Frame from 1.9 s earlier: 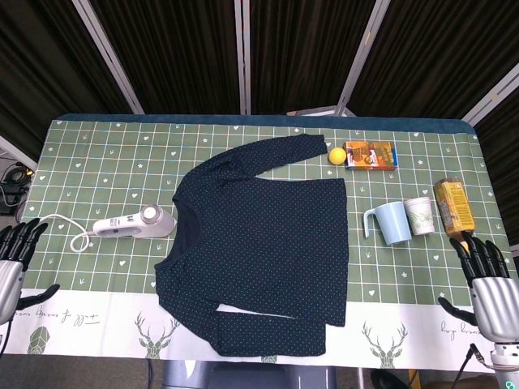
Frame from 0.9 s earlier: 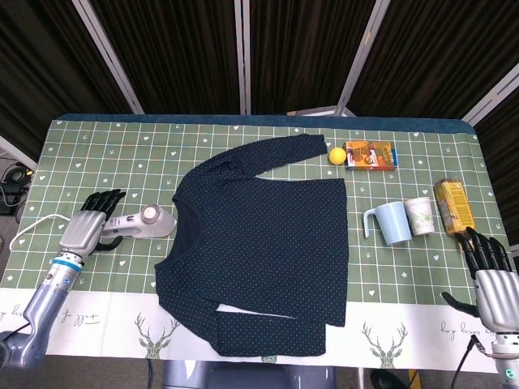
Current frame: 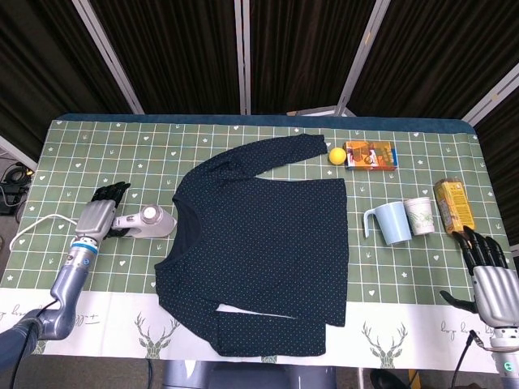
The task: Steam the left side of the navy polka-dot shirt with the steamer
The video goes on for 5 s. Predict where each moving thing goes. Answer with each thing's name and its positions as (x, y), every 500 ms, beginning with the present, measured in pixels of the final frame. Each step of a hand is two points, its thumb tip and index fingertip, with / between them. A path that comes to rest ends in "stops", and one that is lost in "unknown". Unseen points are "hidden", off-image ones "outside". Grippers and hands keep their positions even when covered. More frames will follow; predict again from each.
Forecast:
white handheld steamer: (138, 224) (139, 220) (134, 219) (154, 221) (204, 229) (229, 239) (227, 247) (229, 263) (225, 270) (219, 271) (208, 259)
left robot hand: (128, 230)/(130, 184) (130, 224)/(135, 187) (126, 224)/(126, 207) (138, 226)/(144, 208) (185, 230)/(196, 211) (214, 237)/(225, 221) (213, 243)/(225, 229) (215, 258)/(229, 244) (211, 265)/(226, 251) (204, 266)/(218, 252) (193, 257)/(204, 241)

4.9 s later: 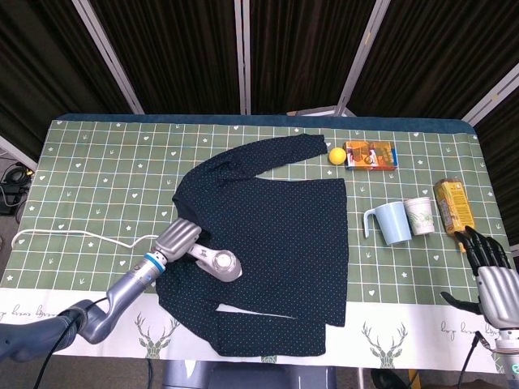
white handheld steamer: (209, 261) (202, 253) (215, 264) (225, 271) (227, 272) (211, 260) (209, 264) (222, 276) (216, 276) (199, 270) (190, 272)
left robot hand: (195, 258)/(206, 242) (186, 252)/(198, 236) (199, 261)/(212, 246) (209, 267)/(223, 252) (211, 268)/(225, 253) (196, 258)/(208, 242) (193, 262)/(207, 246) (206, 271)/(220, 257) (201, 272)/(214, 256) (183, 267)/(196, 252) (174, 269)/(188, 254)

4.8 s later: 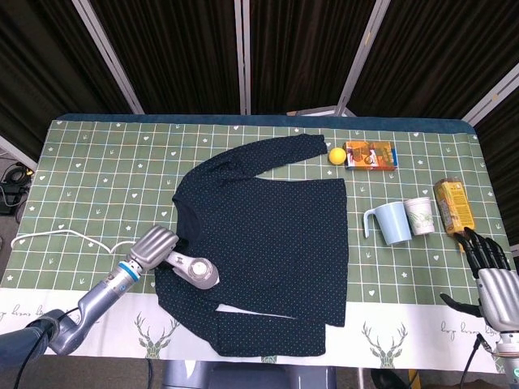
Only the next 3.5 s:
white handheld steamer: (187, 268) (195, 278) (200, 290) (187, 284) (171, 276) (152, 238) (132, 222) (129, 221)
left robot hand: (171, 266)/(184, 250) (179, 274)/(193, 259) (185, 284)/(199, 271) (171, 280)/(186, 264) (156, 275)/(169, 259) (135, 241)/(142, 223) (119, 226)/(123, 210) (121, 231)/(125, 187)

